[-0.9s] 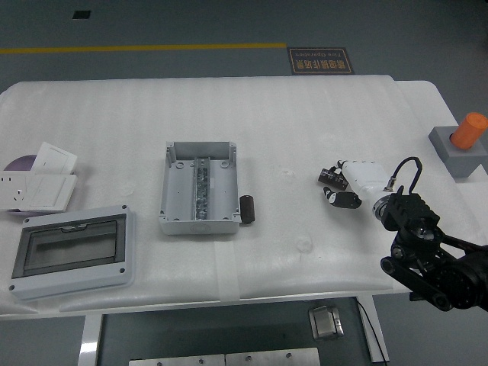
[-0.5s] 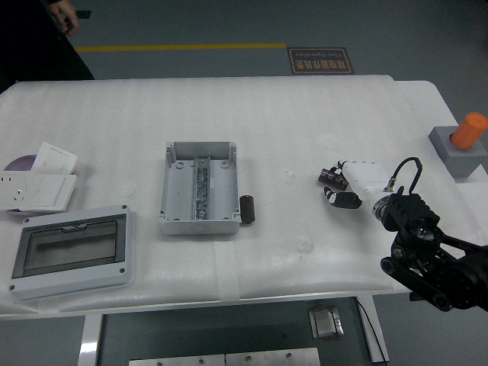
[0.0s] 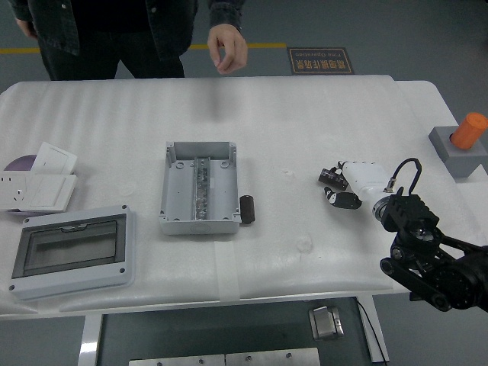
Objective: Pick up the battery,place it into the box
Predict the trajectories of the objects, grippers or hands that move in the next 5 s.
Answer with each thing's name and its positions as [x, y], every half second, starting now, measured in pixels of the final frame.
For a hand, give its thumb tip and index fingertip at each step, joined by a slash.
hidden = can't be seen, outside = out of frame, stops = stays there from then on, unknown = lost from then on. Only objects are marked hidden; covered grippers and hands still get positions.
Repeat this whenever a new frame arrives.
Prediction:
dark cylindrical battery: [333, 180] [333, 180] [332, 180] [331, 172] [337, 155] [327, 140] [251, 145] [222, 171] [217, 197] stops
dark cylindrical battery: [247, 209] [247, 209] [247, 209] [256, 205] [291, 187] [293, 173] [293, 174] hidden [293, 175] stops
white robot hand: [326, 189]/[332, 169] [328, 188]/[332, 170] [329, 187]/[332, 171] [327, 179]/[331, 163] [333, 161]/[336, 145] [323, 147]/[326, 129] [247, 152]/[248, 133] [219, 177]/[218, 155] [218, 196]/[213, 159] [283, 178]/[291, 143] [291, 186]/[297, 153]
human hand on the right: [217, 65]/[220, 71] [205, 80]/[205, 86] [211, 90]/[211, 97] [253, 206]/[257, 219] [265, 168]/[290, 173] [215, 47]/[220, 50] [117, 43]/[120, 48] [2, 82]/[2, 88] outside outside outside
human hand on the left: [34, 34]/[31, 38] [73, 22]/[75, 26] [74, 37]/[79, 42] [87, 19]/[96, 24] [96, 21]/[101, 27] [72, 24]/[72, 30] [35, 6]/[31, 11] outside outside outside outside

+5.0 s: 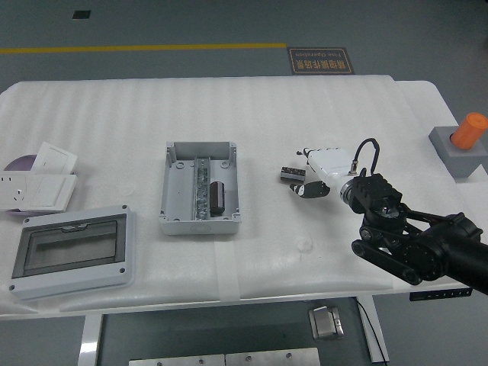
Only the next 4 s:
dark cylindrical battery: [293, 175] [292, 177] [290, 175] [277, 172] [227, 177] [194, 189] [179, 202] [172, 201] [172, 201]
white robot hand: [291, 186]/[297, 153] [290, 185]/[296, 165] [287, 182]/[294, 167] [274, 179]/[281, 163] [224, 185]/[231, 166] [198, 194]/[200, 166] [224, 178]/[227, 142] [305, 137]/[318, 107] [340, 137]/[355, 110]

